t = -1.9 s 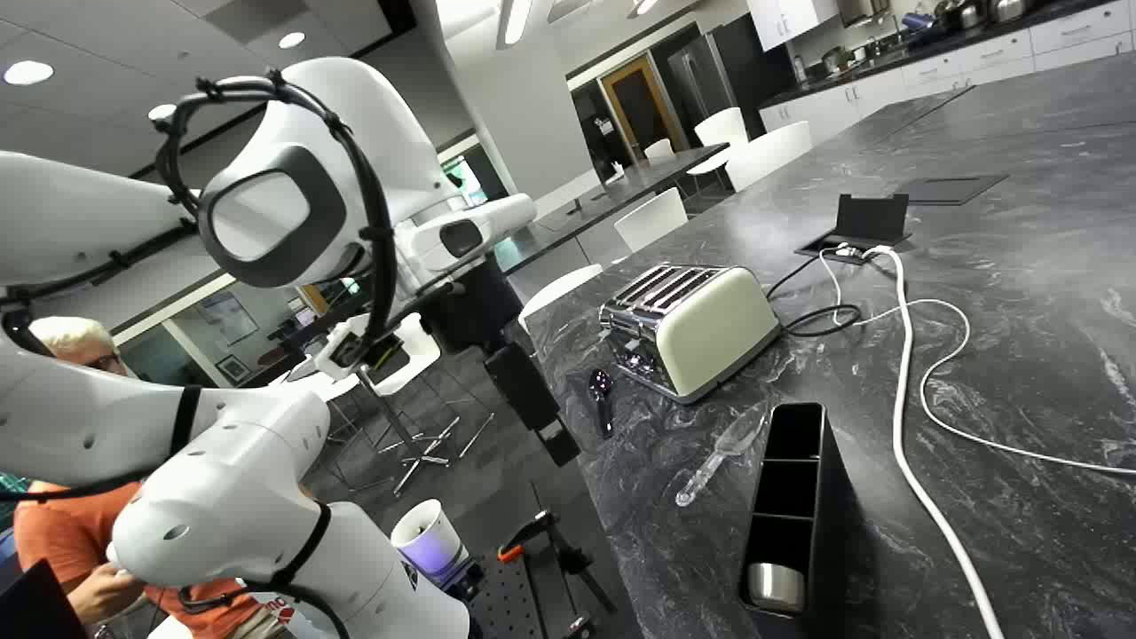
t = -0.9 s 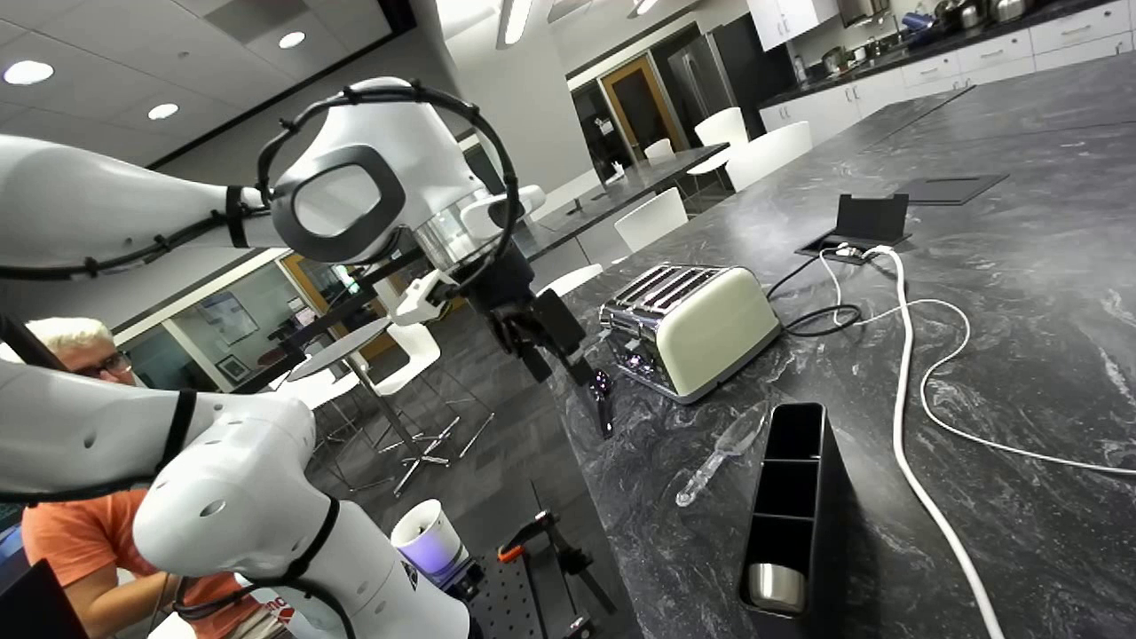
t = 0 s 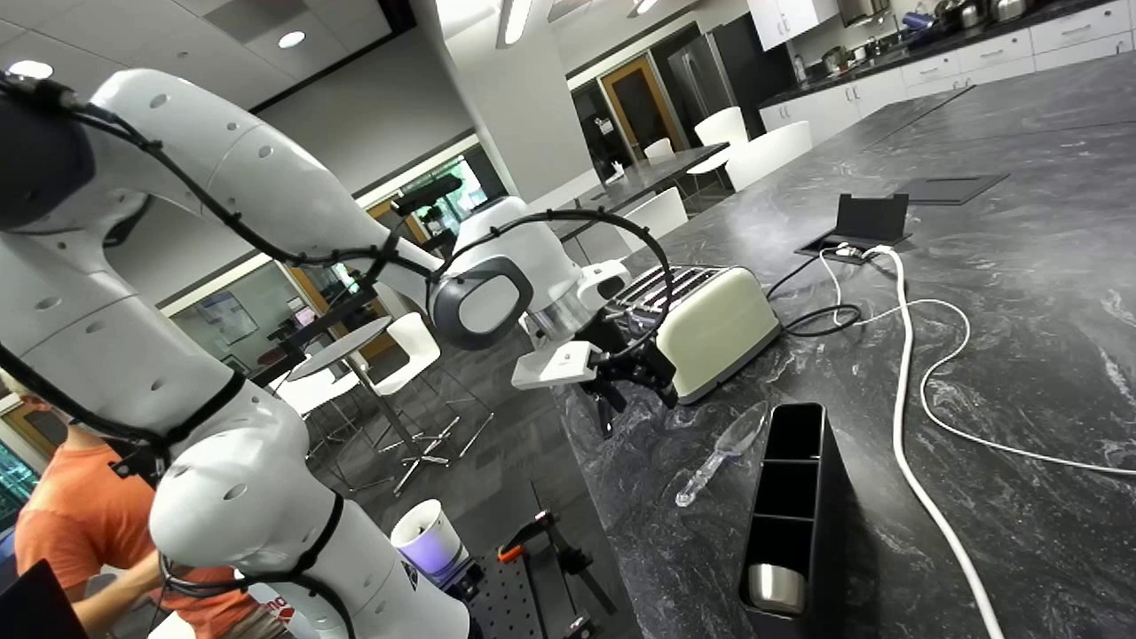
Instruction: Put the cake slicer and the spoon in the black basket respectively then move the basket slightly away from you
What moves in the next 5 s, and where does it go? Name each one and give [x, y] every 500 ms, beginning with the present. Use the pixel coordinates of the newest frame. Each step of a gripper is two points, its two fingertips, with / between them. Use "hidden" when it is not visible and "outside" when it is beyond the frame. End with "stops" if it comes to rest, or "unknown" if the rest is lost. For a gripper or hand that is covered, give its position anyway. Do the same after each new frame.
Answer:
clear plastic cake slicer: [724, 453] [724, 453] [724, 453] [724, 453] [724, 453] [724, 453] [723, 453] [717, 443] [705, 407] [693, 372] [689, 366]
gripper: [673, 400]/[626, 405] [677, 409]/[630, 413] [690, 420]/[641, 420] [715, 435]/[665, 432] [740, 444]/[687, 440] [750, 458]/[696, 453] [742, 460]/[704, 458] [730, 461]/[716, 461] [721, 431]/[709, 430] [702, 373]/[692, 372] [696, 367]/[686, 366]

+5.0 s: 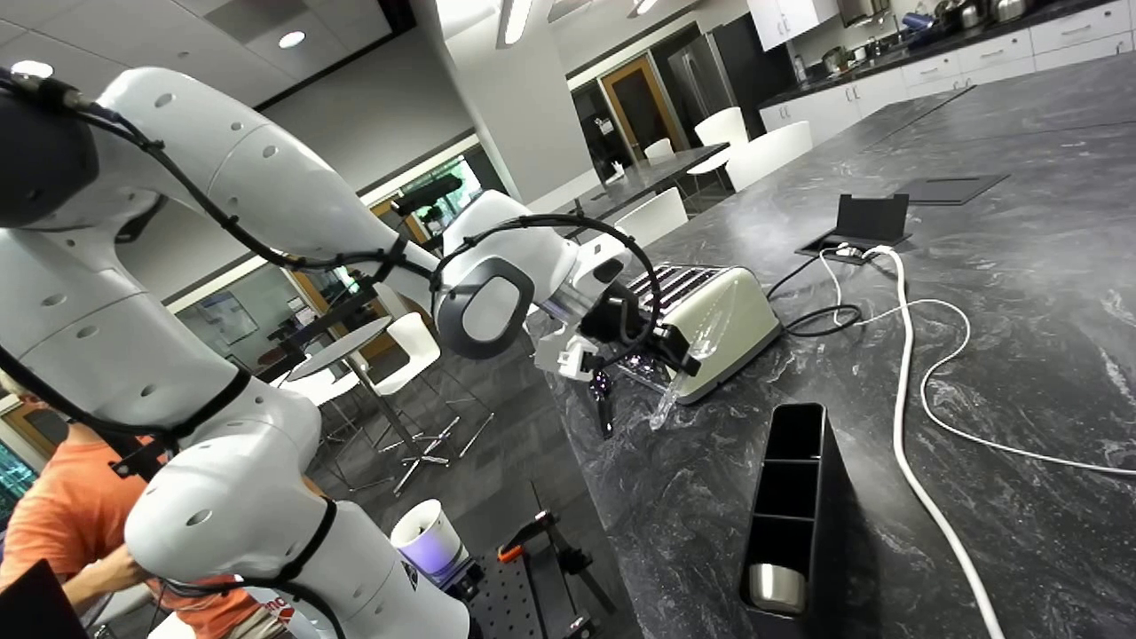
clear plastic cake slicer: [689, 366] [650, 351] [602, 311] [590, 301] [598, 295] [645, 280] [690, 268] [707, 263] [717, 266] [725, 282] [763, 330]
gripper: [696, 367]/[686, 366] [656, 354]/[648, 352] [590, 318]/[585, 317] [582, 313]/[576, 310] [587, 308]/[584, 305] [626, 299]/[628, 294] [672, 304]/[679, 297] [690, 308]/[703, 299] [705, 316]/[720, 306] [721, 327]/[739, 314] [767, 387]/[785, 373]

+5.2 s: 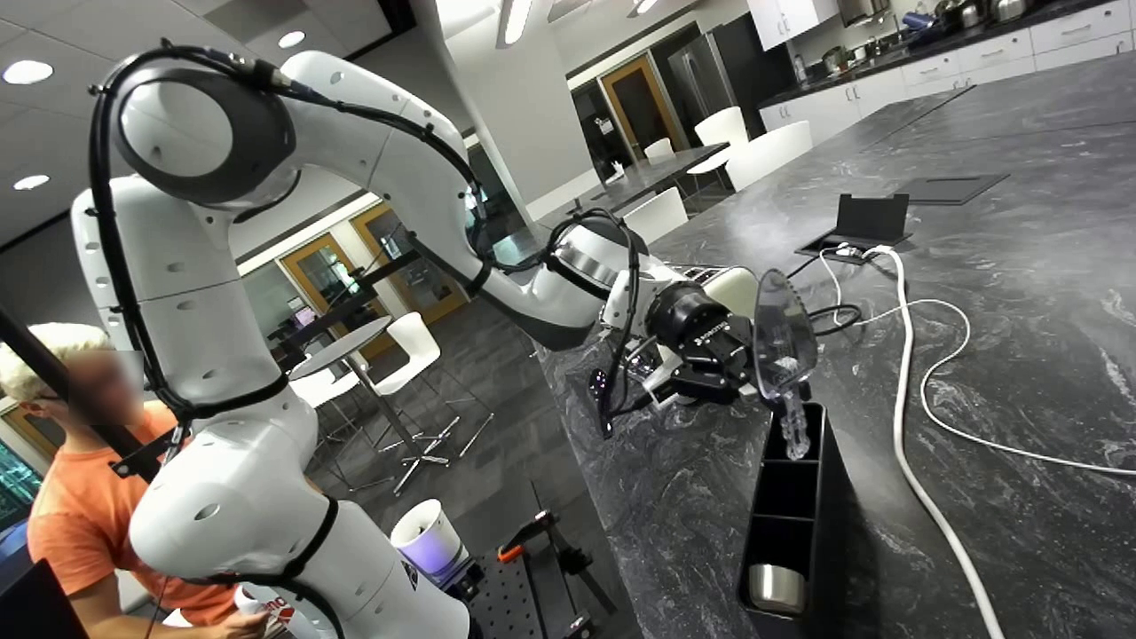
clear plastic cake slicer: [785, 355] [805, 385] [792, 389] [778, 391] [766, 396] [773, 423] [782, 479] [786, 509] hidden hidden hidden
gripper: [786, 408]/[806, 395] [806, 440]/[826, 428] [792, 437]/[812, 425] [767, 422]/[788, 410] [769, 446]/[790, 435] [772, 468]/[793, 458] [767, 473]/[798, 458] [737, 468]/[809, 431] [691, 396]/[754, 352] [640, 344]/[684, 305] [598, 336]/[630, 307]

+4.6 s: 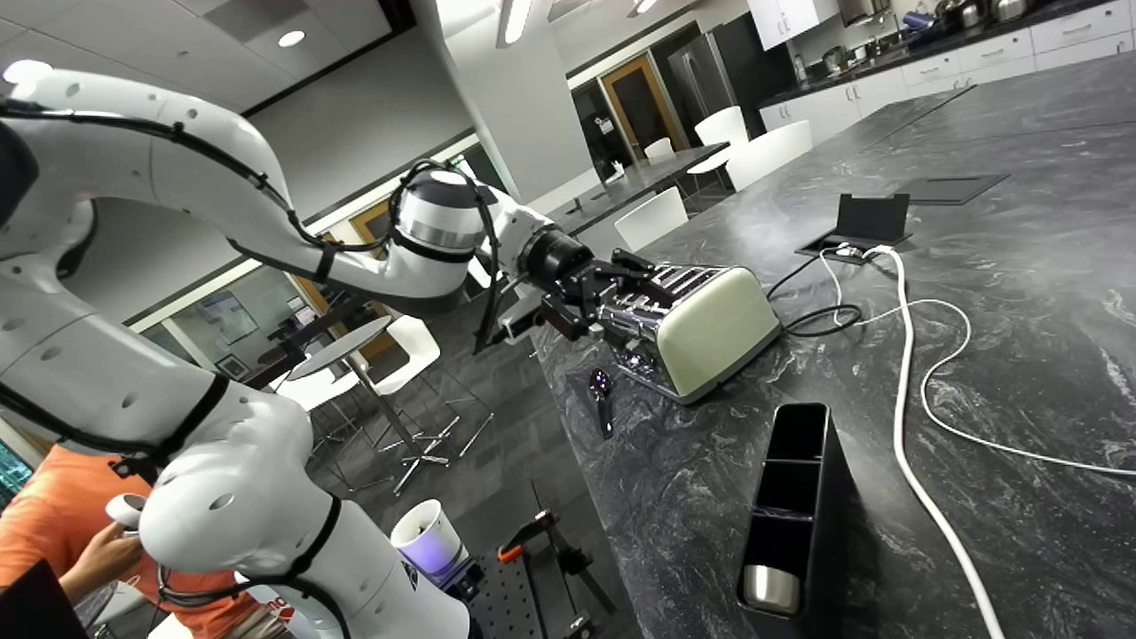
gripper: [628, 339]/[670, 303] [598, 337]/[631, 307] [590, 328]/[612, 310] [551, 321]/[555, 316] [557, 328]/[541, 326] [574, 367]/[544, 365] [579, 398]/[547, 396] [579, 397]/[547, 404] [587, 392]/[553, 405] [603, 384]/[567, 398] [609, 382]/[572, 397]

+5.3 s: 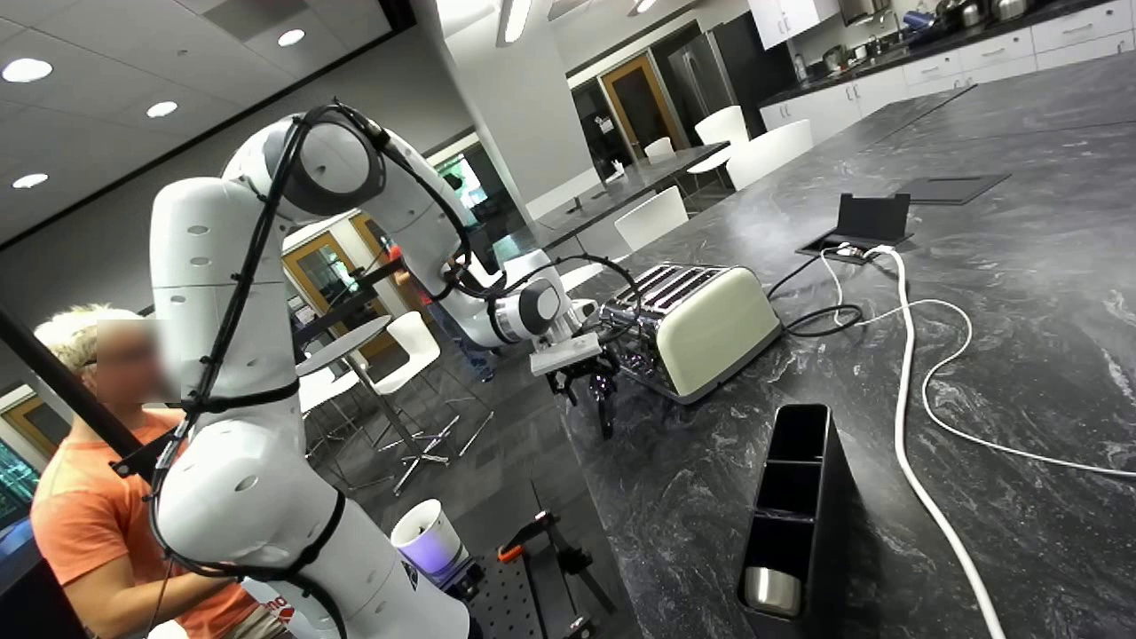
black serving spoon: [602, 399] [602, 399] [600, 398] [593, 389] [569, 370] [543, 342] [504, 307] [483, 298] [515, 277] [568, 250] [615, 246]
gripper: [614, 388]/[577, 402] [613, 398]/[588, 406] [603, 402]/[597, 404] [596, 399]/[593, 400] [570, 384]/[567, 385] [554, 347]/[551, 347] [503, 310]/[502, 310] [480, 316]/[479, 316] [517, 286]/[516, 285] [577, 260]/[578, 259] [626, 267]/[628, 265]

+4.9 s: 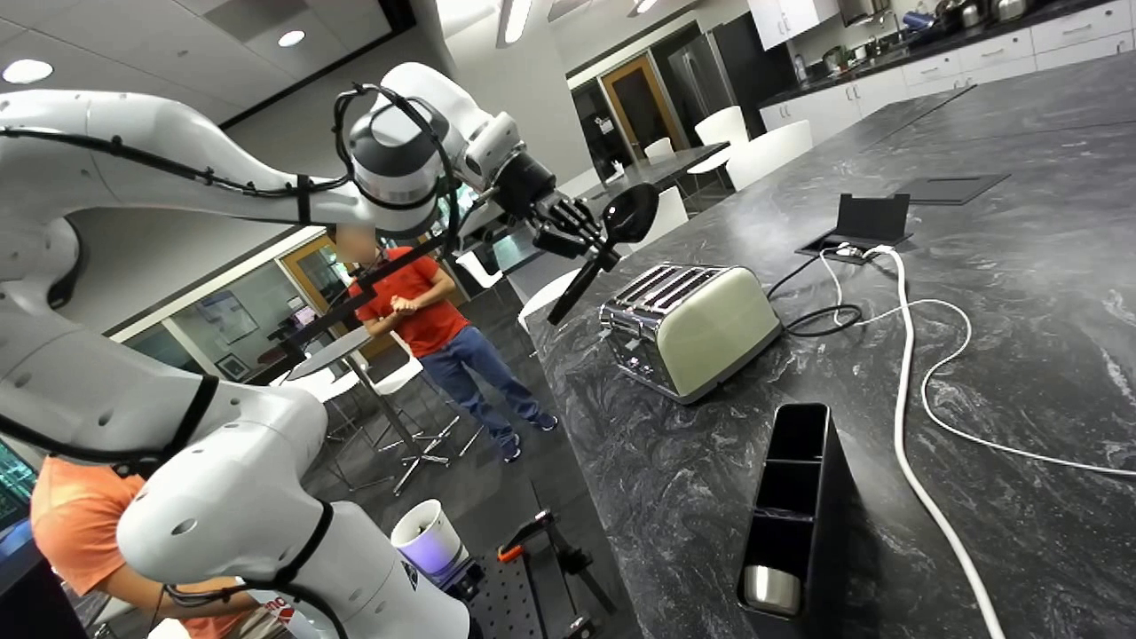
black serving spoon: [607, 247] [637, 243] [658, 220] [679, 195] [696, 207] [715, 239] [736, 270] [756, 289] [777, 323] [777, 349] [777, 375]
gripper: [616, 264]/[618, 262] [648, 264]/[650, 261] [655, 252]/[658, 248] [701, 206]/[704, 201] [727, 209]/[730, 204] [739, 264]/[743, 259] [760, 293]/[764, 288] [782, 308]/[786, 303] [804, 348]/[807, 344] [808, 384]/[816, 375] [781, 381]/[815, 345]

